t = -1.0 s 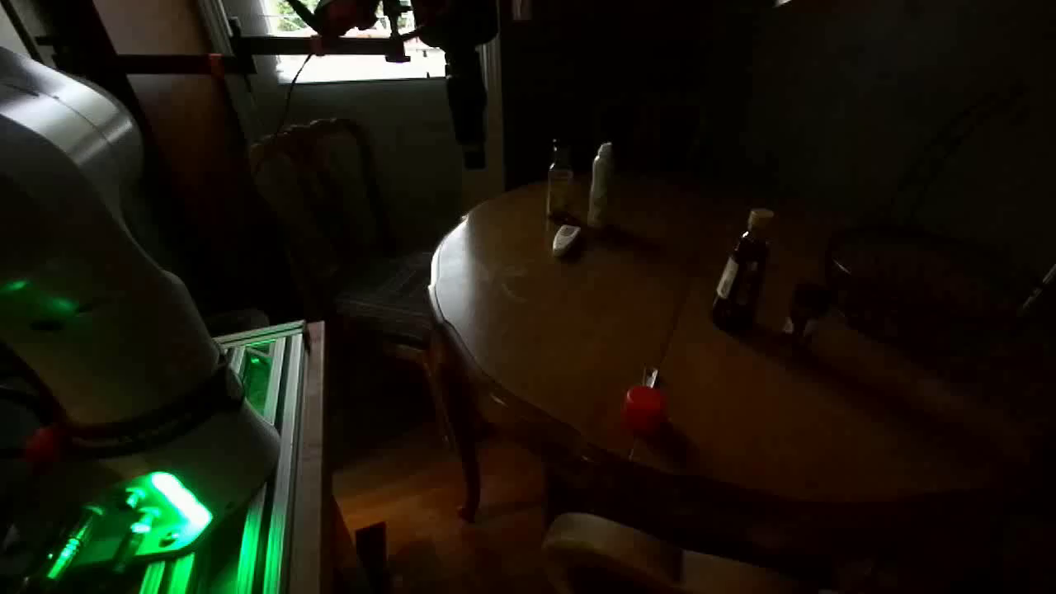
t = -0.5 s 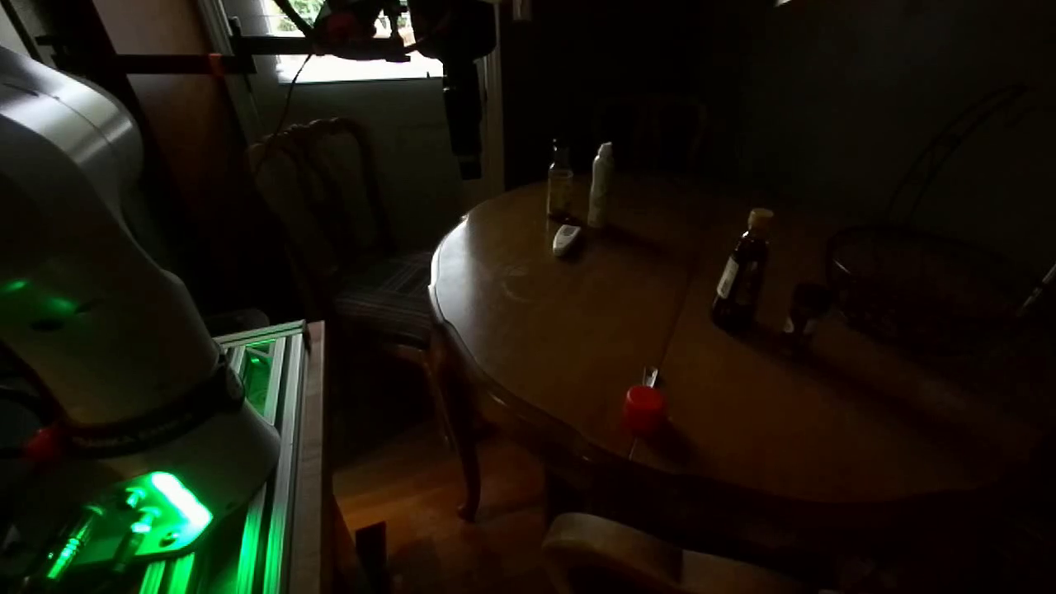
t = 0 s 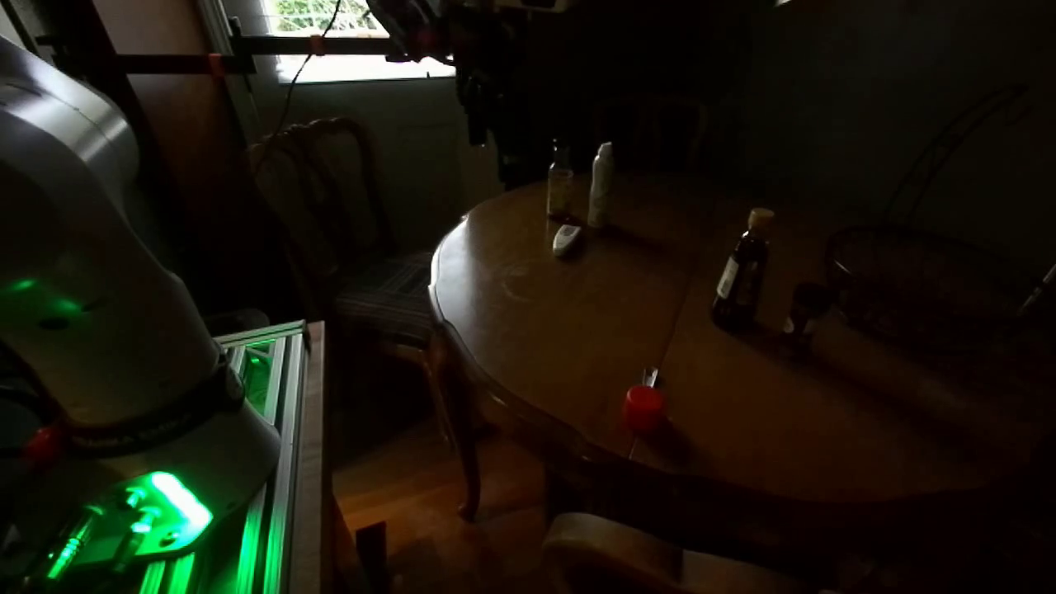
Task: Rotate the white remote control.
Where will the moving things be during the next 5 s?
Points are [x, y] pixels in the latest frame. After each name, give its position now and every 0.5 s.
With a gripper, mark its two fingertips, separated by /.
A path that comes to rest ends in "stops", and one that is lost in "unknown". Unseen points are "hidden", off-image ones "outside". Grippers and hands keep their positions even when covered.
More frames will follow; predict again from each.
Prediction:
white remote control: [566, 241] [566, 241] [566, 241] [566, 241] [566, 241] [566, 241] [566, 241] [566, 241] [564, 239] [568, 216] [578, 213]
gripper: [507, 179]/[479, 146] [554, 203]/[507, 182] [569, 223]/[519, 214] [573, 223]/[524, 214] [583, 210]/[537, 208] [586, 219]/[546, 220] [588, 225]/[550, 225] [582, 228]/[546, 227] [576, 234]/[554, 234] [578, 212]/[556, 214] [586, 211]/[566, 214]

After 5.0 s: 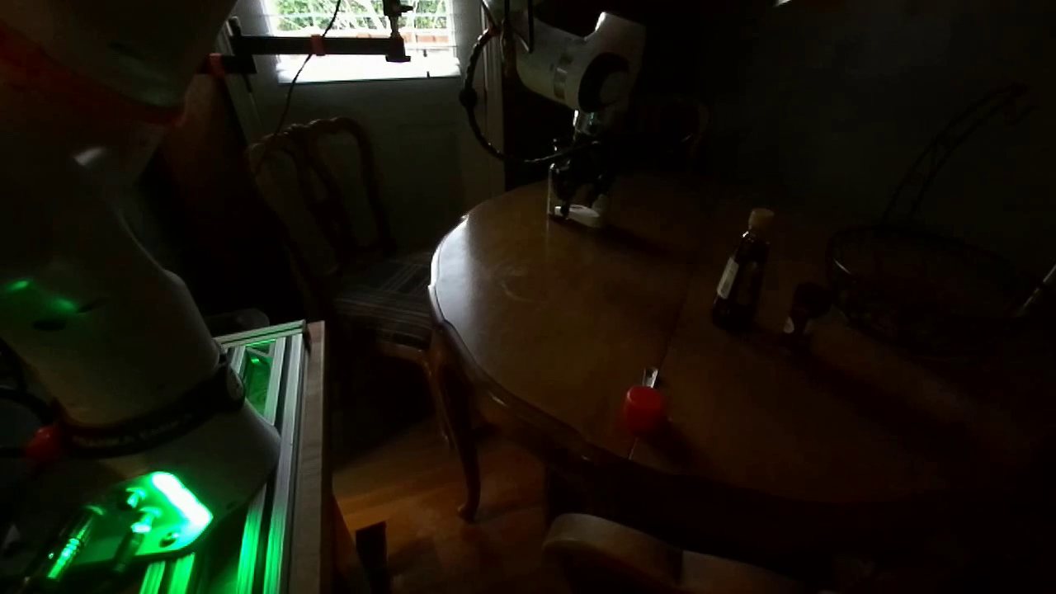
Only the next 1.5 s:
white remote control: [578, 213] [581, 220] [594, 230] [600, 244]
gripper: [586, 211]/[566, 214] [587, 218]/[569, 223] [598, 223]/[585, 231] [595, 240]/[591, 250]

